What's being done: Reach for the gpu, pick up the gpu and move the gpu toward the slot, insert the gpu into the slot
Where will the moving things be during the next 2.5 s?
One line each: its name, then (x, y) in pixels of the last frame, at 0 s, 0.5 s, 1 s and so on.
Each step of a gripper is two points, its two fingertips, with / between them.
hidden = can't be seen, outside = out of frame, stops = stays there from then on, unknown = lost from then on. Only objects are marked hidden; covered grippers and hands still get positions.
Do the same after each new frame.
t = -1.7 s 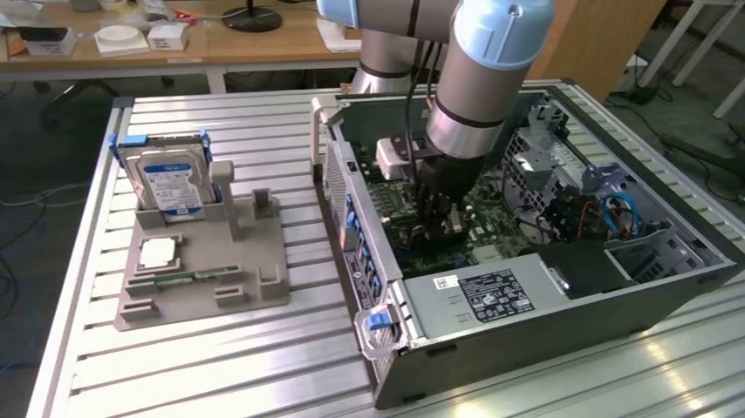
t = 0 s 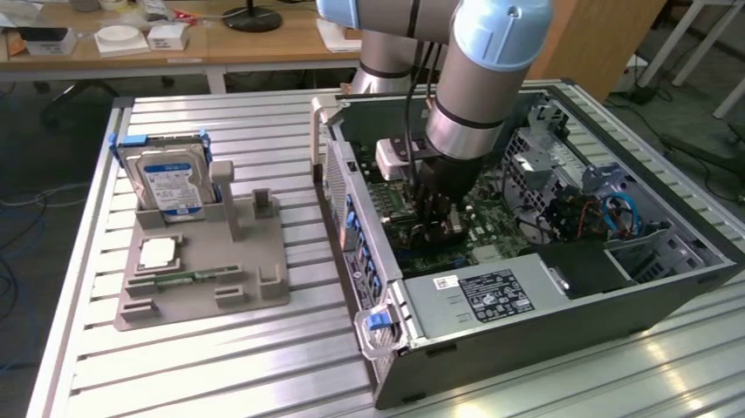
gripper: (419, 232)/(423, 242) (419, 229)/(425, 242) (421, 224)/(426, 237) (422, 220)/(428, 233) (423, 215)/(429, 228) (425, 214)/(429, 223)

